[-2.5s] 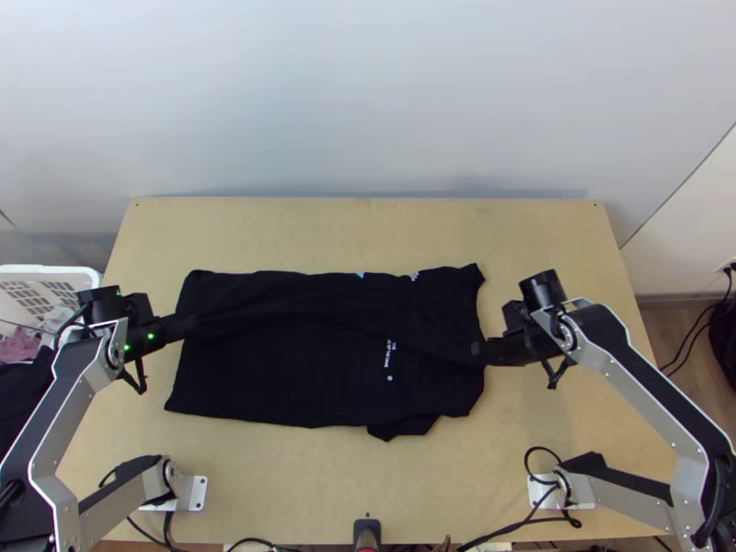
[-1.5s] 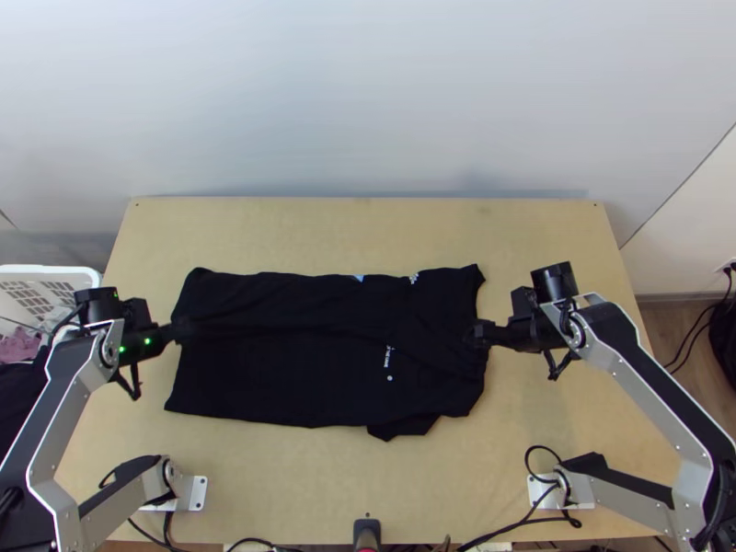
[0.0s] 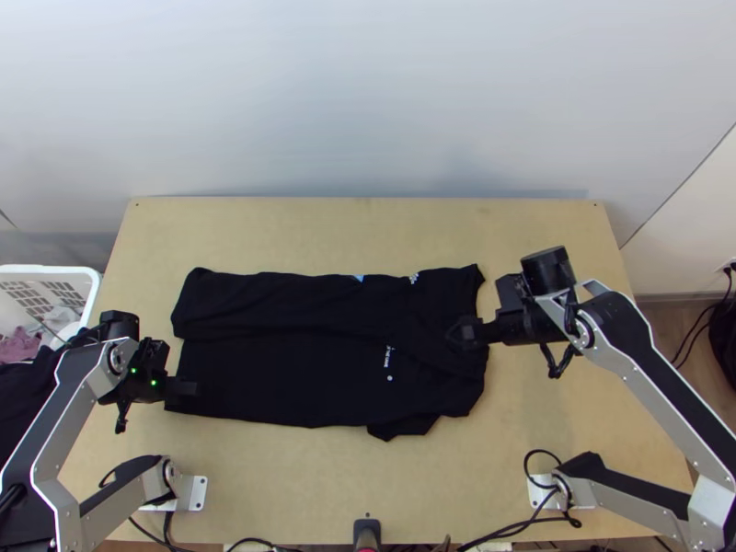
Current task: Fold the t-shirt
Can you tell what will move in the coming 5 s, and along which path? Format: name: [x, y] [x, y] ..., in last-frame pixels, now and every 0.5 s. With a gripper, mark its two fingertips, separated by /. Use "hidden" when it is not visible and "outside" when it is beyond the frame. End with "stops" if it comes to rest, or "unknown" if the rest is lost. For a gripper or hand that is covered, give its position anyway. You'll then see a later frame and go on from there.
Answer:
black t-shirt: [333, 348] [333, 348] [333, 348] [333, 348] [333, 348] [334, 348] [336, 346] [336, 346] [335, 344] [335, 337] [336, 321]
robot's left gripper: [172, 396]/[186, 397] [181, 390]/[181, 390] [177, 376]/[178, 376] [156, 399]/[181, 404] [164, 409]/[184, 414] [176, 393]/[176, 393] [174, 374]/[174, 374] [173, 369]/[173, 369] [173, 365]/[173, 365] [171, 369]/[171, 369] [171, 329]/[171, 329]
robot's right gripper: [444, 334]/[480, 329] [416, 394]/[449, 373] [401, 425]/[431, 397] [402, 430]/[432, 401] [403, 429]/[434, 401] [408, 437]/[438, 408] [402, 448]/[429, 414] [406, 437]/[426, 409] [414, 418]/[415, 416] [421, 390]/[421, 390] [428, 338]/[429, 338]

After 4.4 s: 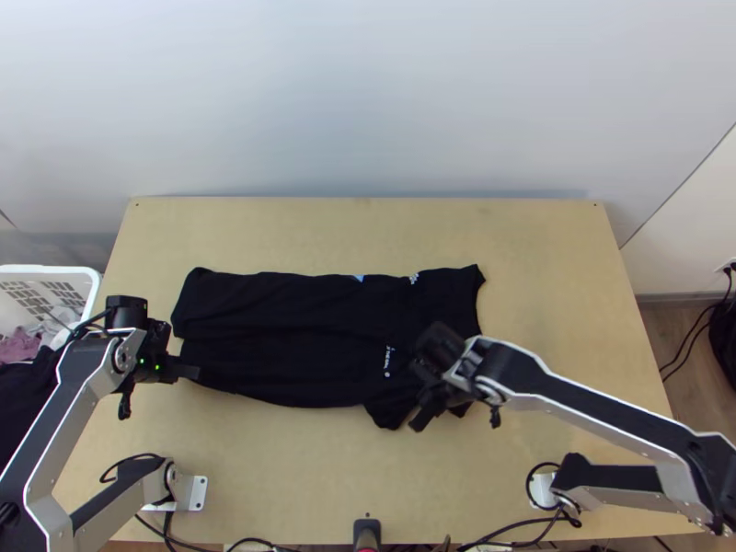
black t-shirt: [335, 340] [336, 323] [337, 313] [338, 308] [338, 307] [338, 307] [338, 307] [340, 306] [344, 305] [347, 302] [344, 298]
robot's left gripper: [171, 369]/[171, 369] [170, 340]/[170, 340] [178, 291]/[178, 291] [194, 269]/[194, 269] [184, 279]/[217, 273] [169, 295]/[207, 289] [181, 305]/[218, 301] [211, 307]/[216, 307] [217, 298]/[218, 298] [227, 274]/[229, 274] [239, 258]/[240, 258]
robot's right gripper: [419, 398]/[419, 398] [426, 349]/[427, 349] [431, 305]/[432, 304] [431, 286]/[431, 286] [410, 279]/[442, 273] [400, 260]/[436, 254] [380, 274]/[417, 264] [372, 275]/[409, 265] [367, 274]/[403, 264] [355, 299]/[389, 288] [346, 328]/[378, 317]

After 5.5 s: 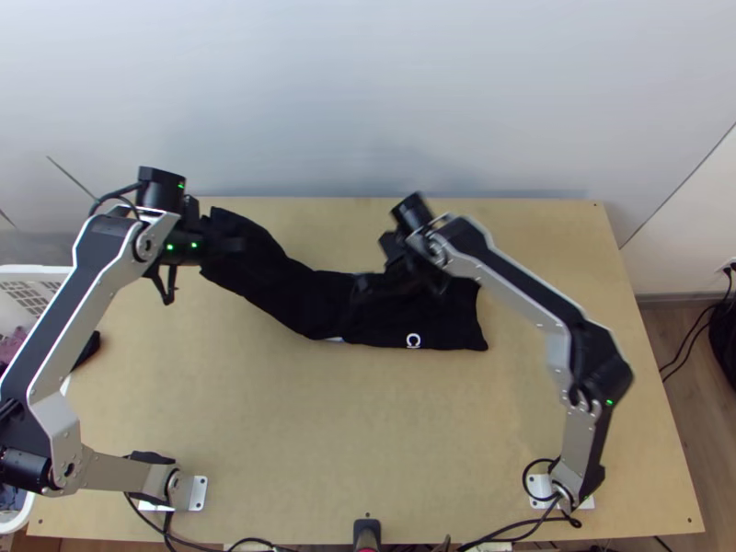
black t-shirt: [339, 294] [308, 293] [289, 291] [331, 297] [345, 300] [359, 303] [362, 304] [362, 304] [362, 304] [364, 303] [401, 293]
robot's left gripper: [219, 250]/[221, 250] [177, 253]/[178, 253] [166, 244]/[167, 244] [273, 243]/[274, 243] [365, 276]/[367, 277] [397, 297]/[399, 298] [394, 282]/[427, 294] [328, 248]/[367, 253] [243, 253]/[283, 247] [200, 280]/[238, 270] [186, 292]/[224, 280]
robot's right gripper: [348, 300]/[381, 295] [380, 267]/[412, 268] [396, 265]/[430, 265] [410, 270]/[445, 269] [423, 267]/[459, 268] [432, 266]/[467, 269] [432, 268]/[468, 271] [390, 276]/[425, 270] [337, 317]/[369, 299] [347, 329]/[378, 310] [381, 315]/[413, 300]

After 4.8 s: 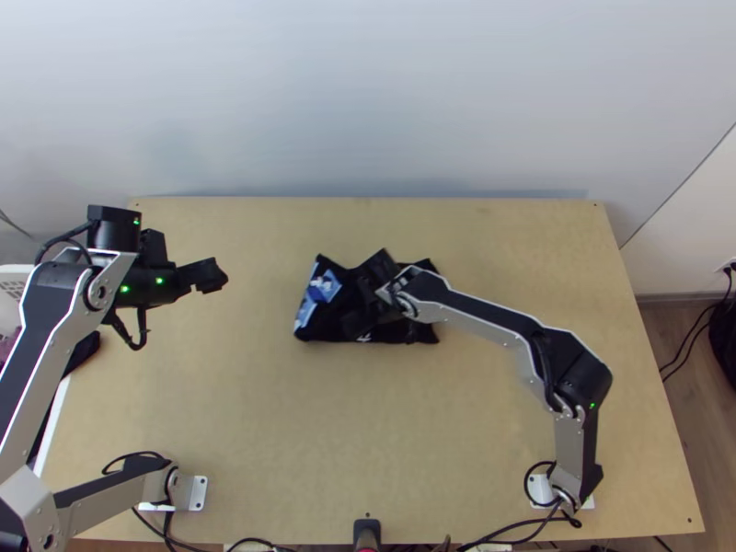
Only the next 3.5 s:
black t-shirt: [367, 302] [452, 278] [555, 267] [577, 263] stops
robot's left gripper: [189, 289]/[228, 277] [185, 294]/[223, 282] [183, 304]/[221, 292] [168, 302]/[207, 290] [119, 281]/[163, 268] [100, 313]/[149, 303] [106, 343]/[155, 336] [112, 350]/[160, 341]
robot's right gripper: [359, 327]/[390, 308] [432, 295]/[467, 288] [526, 271]/[561, 281] [554, 250]/[588, 265] [530, 219]/[570, 225] [489, 273]/[532, 268] [507, 321]/[554, 310] [530, 332]/[580, 329]

